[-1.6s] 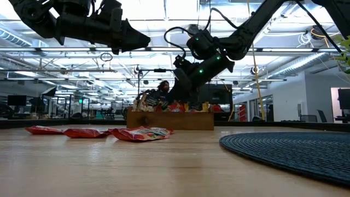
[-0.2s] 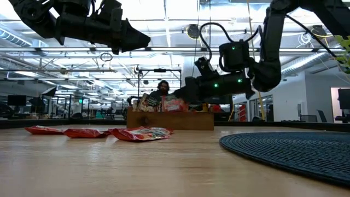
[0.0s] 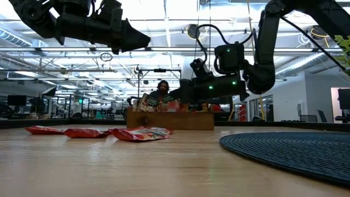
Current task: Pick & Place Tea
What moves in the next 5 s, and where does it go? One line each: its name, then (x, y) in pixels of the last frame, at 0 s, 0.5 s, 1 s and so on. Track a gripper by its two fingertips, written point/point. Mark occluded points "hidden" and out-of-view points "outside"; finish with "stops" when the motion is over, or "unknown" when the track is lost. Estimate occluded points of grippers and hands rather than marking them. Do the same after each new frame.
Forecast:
wooden tea box: (170, 120) (170, 120) (170, 120) (170, 120) (170, 120) (170, 120) (175, 120) stops
red tea packet: (172, 108) (172, 110) (172, 112) (172, 114) (172, 114) (172, 114) hidden hidden (178, 114) stops
robot's right gripper: (173, 94)/(173, 94) (176, 101)/(176, 101) (177, 97)/(178, 97) (171, 82)/(176, 82) (175, 95)/(175, 95) (169, 112)/(169, 112) (175, 122)/(175, 122) (172, 116)/(172, 116) (180, 105)/(180, 105) (181, 71)/(181, 71) (171, 103)/(170, 103)

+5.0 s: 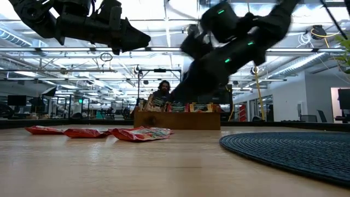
red tea packet: (155, 131) (148, 130) (141, 129) (146, 116) (161, 95) (175, 74) (179, 69) (180, 67) (181, 65) (179, 64) (180, 59)
robot's left gripper: (151, 42)/(153, 38) (151, 45)/(152, 41) (150, 47)/(152, 42) (150, 47)/(152, 42) (150, 48)/(152, 41) (150, 66)/(155, 56) (170, 64)/(175, 52) (176, 63)/(181, 55) (173, 67)/(178, 64) (172, 68)/(177, 65) (176, 69)/(176, 69)
robot's right gripper: (172, 99)/(171, 99) (167, 135)/(166, 136) (168, 141)/(167, 140) (168, 142)/(168, 142) (162, 102)/(162, 102) (192, 82)/(192, 82) (189, 76)/(189, 76) (192, 75)/(192, 75) (193, 69)/(193, 69) (193, 68)/(193, 68) (193, 64)/(193, 64)

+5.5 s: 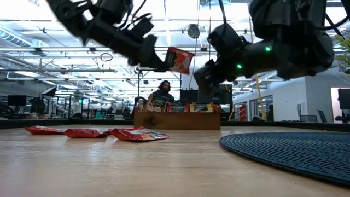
red tea packet: (179, 61) (179, 77) (178, 93) (177, 103) (176, 105) (176, 108) (176, 113) stops
red tea packet: (45, 130) (45, 130) (45, 130) (45, 130) (45, 130) (45, 130) (45, 130) (45, 130) (45, 130) (46, 130) (58, 124)
robot's left gripper: (170, 67)/(170, 67) (168, 68)/(168, 68) (167, 100)/(167, 100) (168, 103)/(168, 103) (166, 104)/(166, 105) (167, 97)/(167, 100) (172, 70)/(172, 69) (73, 91)/(73, 88) (51, 124)/(42, 124) (54, 131)/(43, 132) (56, 139)/(47, 142)
robot's right gripper: (201, 74)/(204, 72) (210, 73)/(213, 70) (215, 73)/(218, 70) (215, 73)/(217, 70) (215, 73)/(217, 70) (215, 73)/(217, 70) (218, 76)/(220, 73) (218, 75)/(221, 73) (214, 74)/(217, 72) stops

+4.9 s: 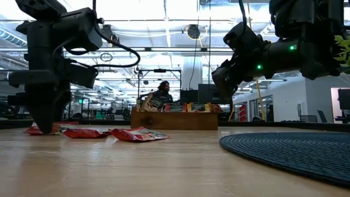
red tea packet: (49, 128) (94, 108) (139, 89) (176, 76) (180, 92) (179, 102) (177, 107) (176, 109) (176, 112) stops
robot's left gripper: (56, 139)/(47, 143) (52, 131)/(47, 132) (161, 55)/(162, 55) (184, 63)/(184, 63) (189, 81)/(189, 81) (180, 89)/(180, 89) (179, 94)/(179, 94) (178, 94)/(178, 94) (177, 85)/(181, 87) (182, 80)/(182, 80) (180, 113)/(180, 113)

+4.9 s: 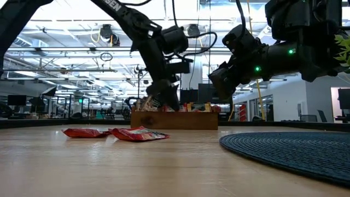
red tea packet: (113, 132) (113, 132) (113, 132) (113, 132) (113, 132) (113, 132) (113, 132) (113, 132) (113, 132) (115, 130) (129, 106)
robot's left gripper: (180, 111)/(180, 111) (176, 116)/(176, 116) (174, 126)/(174, 126) (173, 124)/(173, 125) (173, 119)/(172, 120) (178, 103)/(178, 103) (136, 76)/(136, 75) (121, 109)/(134, 108) (116, 134)/(130, 136) (109, 142)/(117, 145) (124, 115)/(124, 116)

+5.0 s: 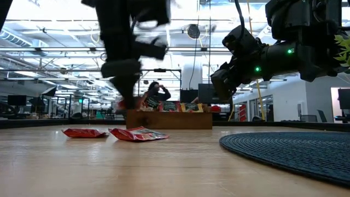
red tea packet: (130, 104) (163, 78) (173, 92) (172, 109) (171, 109) (171, 110) (171, 110) (171, 109) stops
robot's left gripper: (128, 111)/(128, 111) (175, 79)/(175, 81) (180, 98)/(180, 99) (174, 114)/(174, 117) (178, 108)/(178, 110) (172, 106)/(172, 113) (176, 96)/(176, 107) (176, 84)/(176, 94) (177, 96)/(177, 96) (174, 109)/(174, 109) (169, 120)/(169, 120)

